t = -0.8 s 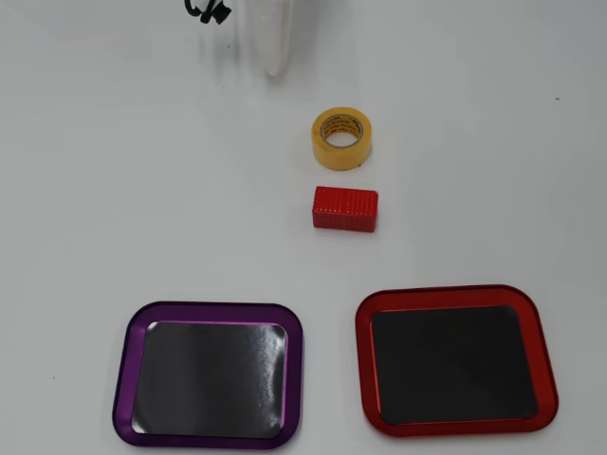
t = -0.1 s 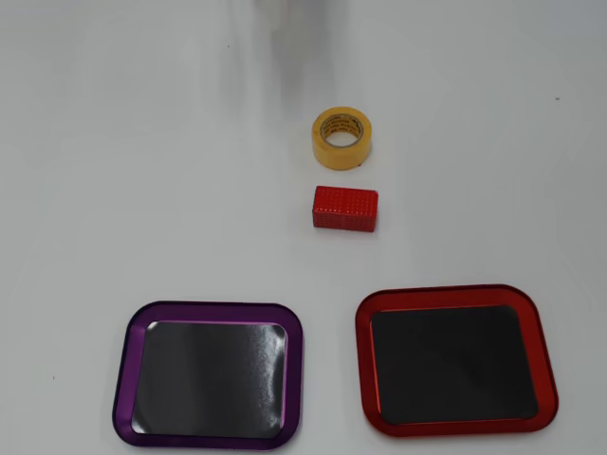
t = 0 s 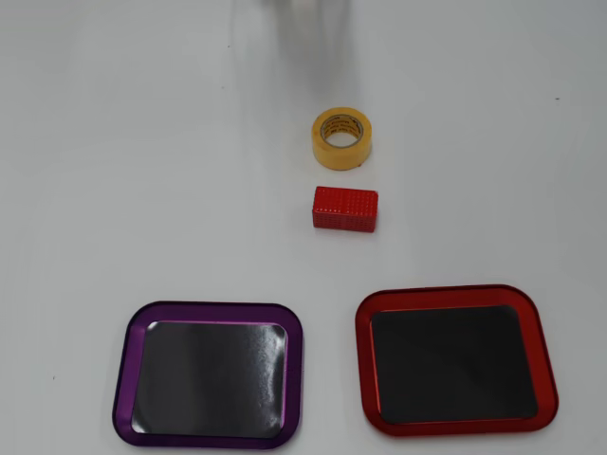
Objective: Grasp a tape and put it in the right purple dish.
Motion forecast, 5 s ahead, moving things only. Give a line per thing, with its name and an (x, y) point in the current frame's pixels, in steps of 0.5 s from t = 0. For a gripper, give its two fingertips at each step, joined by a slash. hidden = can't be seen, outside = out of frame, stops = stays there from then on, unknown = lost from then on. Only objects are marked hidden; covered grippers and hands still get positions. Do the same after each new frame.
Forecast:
yellow tape roll: (341, 138) (341, 138) (341, 138) (342, 138) (344, 128) (350, 111) (326, 136) (265, 206) (228, 266) (203, 353) (203, 381)
white robot gripper: (300, 8)/(302, 3) (346, 112)/(343, 95) (346, 124)/(343, 104) (345, 132)/(343, 115) (345, 125)/(344, 113) (349, 109)/(347, 99) (324, 134)/(323, 125) (265, 202)/(267, 192) (229, 262)/(233, 250) (203, 302)/(211, 282) (206, 252)/(217, 223)

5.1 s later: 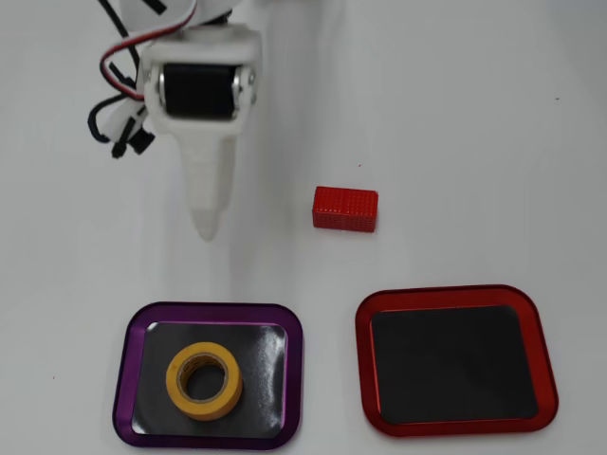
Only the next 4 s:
white robot gripper: (207, 239)/(218, 209) (230, 33)/(251, 26) (266, 27)/(273, 21) (275, 85)/(283, 73) (282, 80)/(287, 71) (288, 75)/(290, 70) (280, 73)/(283, 69) stops

